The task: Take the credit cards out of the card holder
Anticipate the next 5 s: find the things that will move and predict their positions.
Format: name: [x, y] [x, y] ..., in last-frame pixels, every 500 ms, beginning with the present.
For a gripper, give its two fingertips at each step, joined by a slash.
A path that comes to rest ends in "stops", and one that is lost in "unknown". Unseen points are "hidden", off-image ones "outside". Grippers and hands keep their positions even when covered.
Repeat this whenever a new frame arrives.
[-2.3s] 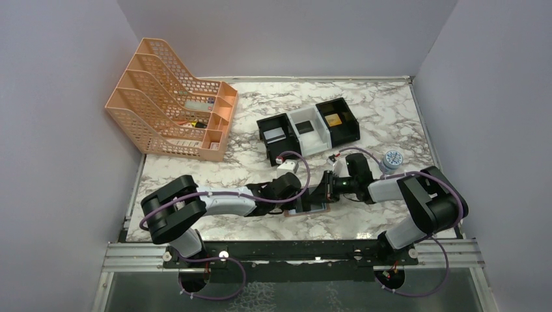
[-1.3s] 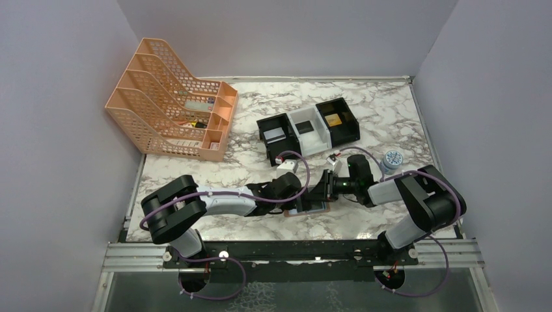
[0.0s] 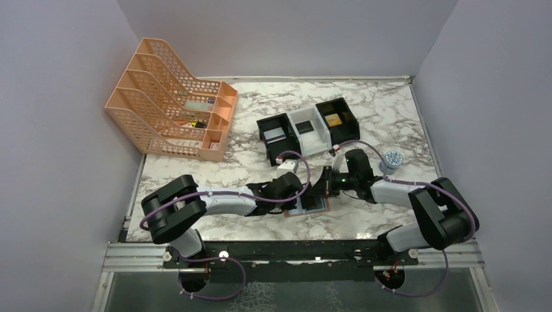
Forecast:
black credit card with chip: [310, 196] [312, 184] [311, 152] [309, 149] [304, 153] [305, 143] [308, 129] stops
robot's left gripper: [294, 200]/[296, 201] [280, 196]/[295, 199] [242, 183]/[265, 179] [238, 187]/[261, 184] [238, 189]/[261, 185] [238, 185]/[262, 184] [224, 166]/[249, 163] [207, 157]/[234, 156] [199, 158]/[227, 156] stops
robot's right gripper: [307, 193]/[308, 193] [314, 182]/[315, 182] [312, 145]/[314, 145] [309, 149]/[310, 149] [304, 152]/[305, 152] [310, 142]/[311, 142] [312, 132]/[313, 130] [309, 125]/[310, 123] [305, 123]/[305, 122] [305, 125]/[305, 123] [304, 130]/[305, 126]

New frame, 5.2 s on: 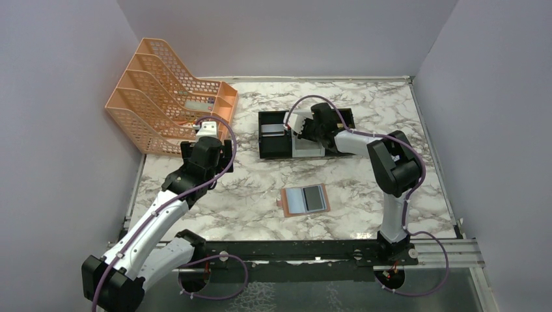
robot's left gripper: [197, 158]/[225, 157] [197, 159]/[225, 158] [197, 159]/[225, 158] [197, 159]/[225, 158] [198, 159]/[225, 159] [198, 159]/[225, 159] [198, 159]/[225, 159] [198, 159]/[226, 159] [206, 160]/[232, 161] [250, 170]/[270, 169] [285, 183]/[304, 187]
robot's right gripper: [303, 132]/[304, 128] [304, 134]/[305, 130] [303, 136]/[305, 131] [299, 123]/[303, 120] [300, 134]/[303, 133] [304, 135]/[306, 134] [305, 133]/[308, 132] [306, 135]/[310, 134] [315, 143]/[340, 142] [313, 180]/[331, 177] [313, 188]/[328, 188]

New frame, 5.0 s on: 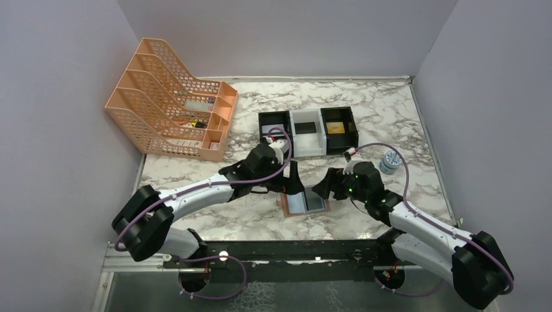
robot's left gripper: [285, 183]/[303, 187] [294, 186]/[309, 188] [296, 189]/[308, 190] [300, 193]/[307, 194] [302, 196]/[306, 196] [302, 197]/[306, 197] [302, 198]/[305, 198] stops
robot's right gripper: [313, 188]/[328, 187] [314, 195]/[322, 196] [317, 194]/[322, 194] [318, 197]/[321, 197] stops

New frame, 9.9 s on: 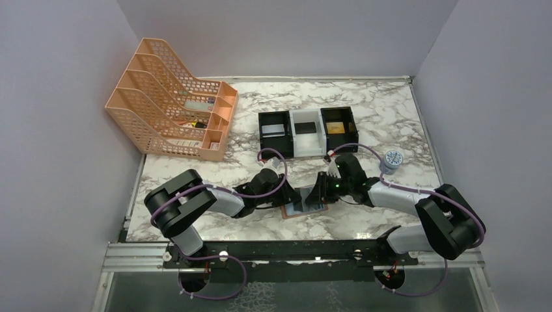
plain black credit card: [303, 200] [303, 200] [303, 200] [303, 200] [303, 199] [302, 199] [299, 199] [290, 196] [289, 187] [291, 179] [297, 176]
robot's left gripper: [297, 198]/[301, 197] [297, 199]/[299, 198] [298, 199]/[299, 199] [298, 201]/[301, 200] [300, 200]/[300, 200] [300, 200]/[301, 200] [300, 201]/[301, 201] [289, 200]/[289, 200] [288, 191]/[288, 191] [291, 174]/[291, 174] [296, 169]/[297, 169]
robot's right gripper: [306, 200]/[310, 201] [306, 199]/[310, 200] [306, 199]/[310, 200] [306, 199]/[309, 200] [306, 199]/[309, 200] [306, 198]/[310, 199] [306, 198]/[310, 199] [307, 196]/[312, 196] [310, 184]/[321, 185] [322, 166]/[329, 168] [321, 174]/[323, 171]

